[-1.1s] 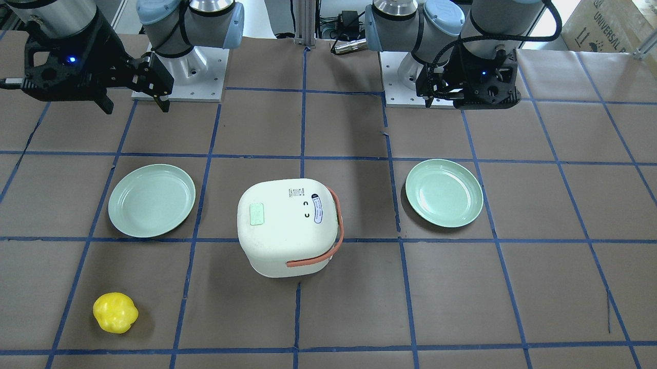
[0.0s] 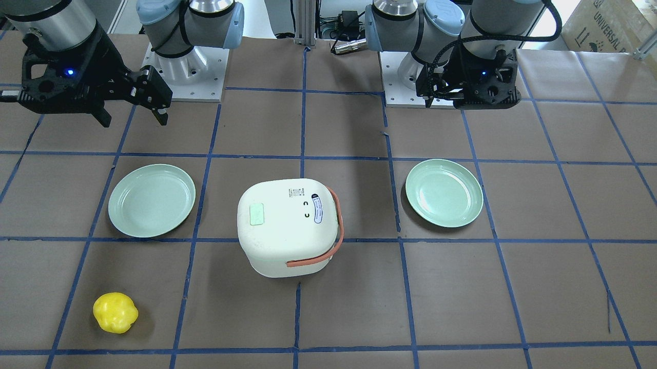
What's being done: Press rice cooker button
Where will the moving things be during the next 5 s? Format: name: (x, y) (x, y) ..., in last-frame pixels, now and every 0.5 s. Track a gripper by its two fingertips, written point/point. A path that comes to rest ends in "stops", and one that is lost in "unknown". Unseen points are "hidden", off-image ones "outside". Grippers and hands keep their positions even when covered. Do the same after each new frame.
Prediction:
robot's left gripper: (476, 102)/(430, 104) (477, 102)/(430, 104) (477, 102)/(430, 104) (476, 102)/(430, 104) (476, 102)/(429, 103) (480, 107)/(431, 108) (489, 138)/(438, 140) (478, 144)/(428, 145) (474, 146)/(424, 146) (463, 147)/(415, 145) (461, 148)/(413, 145)
robot's right gripper: (164, 122)/(112, 123) (211, 150)/(158, 153) (229, 181)/(211, 182) (244, 199)/(239, 200) (253, 216)/(248, 217) (255, 217)/(250, 217) (256, 218)/(251, 218) (248, 208)/(236, 209) (224, 172)/(172, 175) (190, 136)/(132, 138) (182, 111)/(128, 111)

